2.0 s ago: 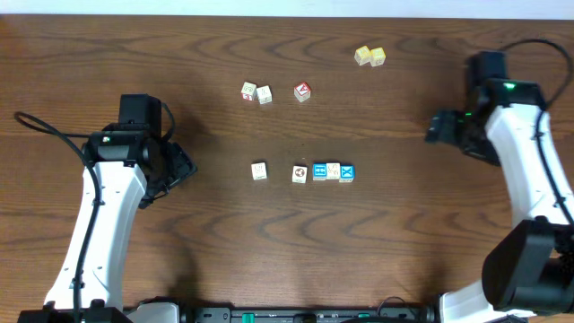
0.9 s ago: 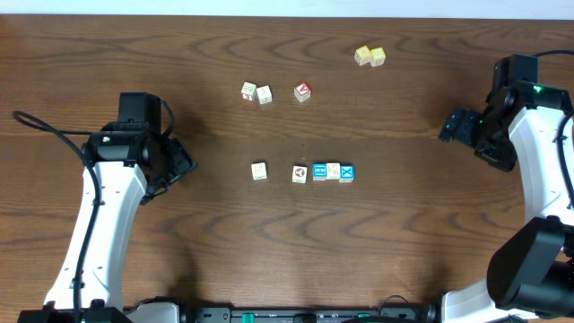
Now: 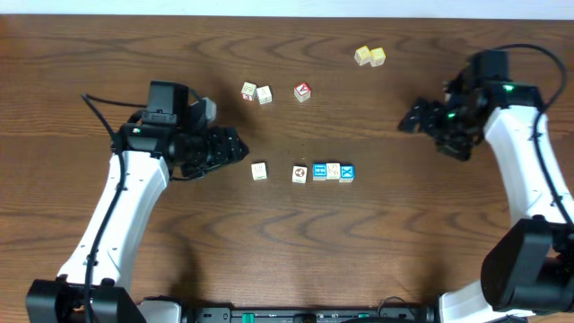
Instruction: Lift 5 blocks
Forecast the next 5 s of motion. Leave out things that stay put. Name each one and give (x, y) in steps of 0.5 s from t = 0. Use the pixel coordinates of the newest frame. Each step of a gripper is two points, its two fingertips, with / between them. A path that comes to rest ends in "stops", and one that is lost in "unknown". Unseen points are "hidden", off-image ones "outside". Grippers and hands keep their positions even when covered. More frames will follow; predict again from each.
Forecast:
robot's left gripper: (223, 159)/(249, 150) (283, 173)/(302, 173) (282, 169)/(301, 171) (285, 167)/(304, 169) (282, 164)/(298, 164) (288, 174)/(291, 174) (283, 170)/(285, 169) (292, 180)/(293, 180) (294, 176)/(296, 176) (297, 172)/(298, 171) (281, 174)/(282, 174)
robot's right gripper: (397, 128)/(434, 147) (380, 148)/(407, 158) (380, 149)/(407, 159) (379, 149)/(409, 159) (379, 149)/(411, 160) stops

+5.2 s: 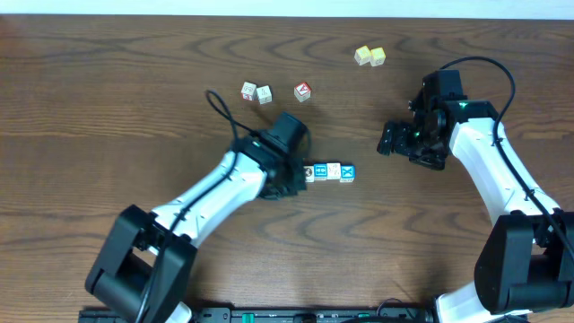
robot's left gripper: (291, 187)/(292, 187) (310, 190)/(311, 190) (307, 193)/(308, 193) (306, 189)/(307, 189) (305, 188)/(306, 188) (306, 184)/(308, 184) (307, 183)/(309, 183) (307, 183)/(309, 183) (307, 183)/(309, 183) (301, 174)/(302, 174) (189, 154)/(190, 153)

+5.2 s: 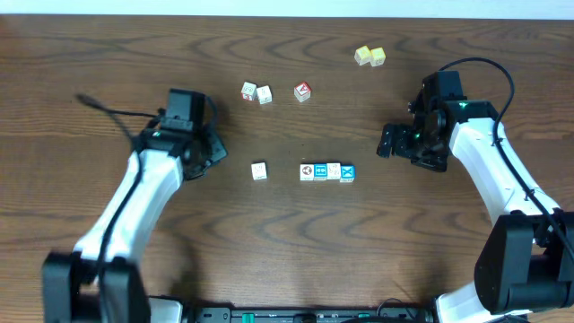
white block with faint drawing: (259, 170) (262, 170) (265, 170) (267, 170) (273, 170) (279, 170) (284, 170) (291, 171) stops
robot's left gripper: (209, 154)/(210, 153) (238, 167)/(239, 167) (254, 171)/(255, 170) (257, 163)/(258, 163) (264, 170)/(265, 169) (270, 162)/(271, 162) (275, 163)/(276, 162) (280, 166)/(281, 166) (279, 168)/(281, 168) (284, 173)/(285, 173) (274, 165)/(275, 165)

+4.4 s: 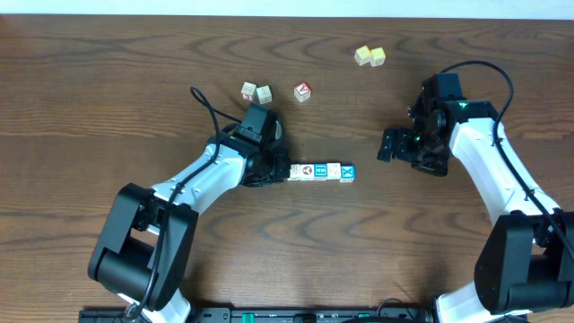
robot's left gripper: (283, 173)/(285, 173) (276, 169)/(278, 169) (274, 149)/(275, 149) (298, 149)/(299, 149) (299, 154)/(300, 154) (298, 159)/(300, 159) (298, 161)/(299, 161) (281, 154)/(282, 154) (287, 198)/(288, 197) (292, 192)/(294, 192) (290, 187)/(292, 186)

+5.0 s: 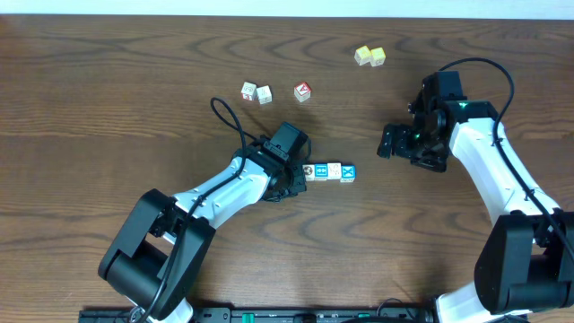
robot's left gripper: (290, 187)/(292, 186) (292, 183)/(293, 183) (292, 183)/(293, 183) (284, 173)/(286, 173) (236, 159)/(238, 158) (230, 163)/(232, 162) stops
robot's right gripper: (379, 151)/(415, 162) (379, 152)/(415, 162) (379, 153)/(415, 163) (397, 163)/(398, 163) (364, 198)/(364, 198) (350, 189)/(350, 189) (351, 184)/(351, 184) (345, 185)/(345, 185) stops

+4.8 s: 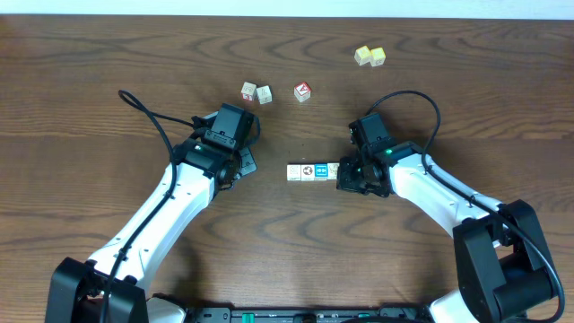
robot's left gripper: (230, 163)/(232, 162) (230, 163)/(232, 162) (224, 169)/(226, 169) (239, 169)/(240, 169) (255, 171)/(256, 170) (265, 173)/(266, 172) (272, 172)/(273, 172) (278, 174)/(279, 173) (283, 175)/(284, 175) stops
robot's right gripper: (345, 182)/(345, 182) (345, 182)/(345, 182) (367, 174)/(367, 174) (382, 161)/(382, 161) (368, 167)/(368, 167) (365, 169)/(365, 169) (363, 174)/(363, 174) (360, 173)/(360, 173) (355, 172)/(355, 172) stops

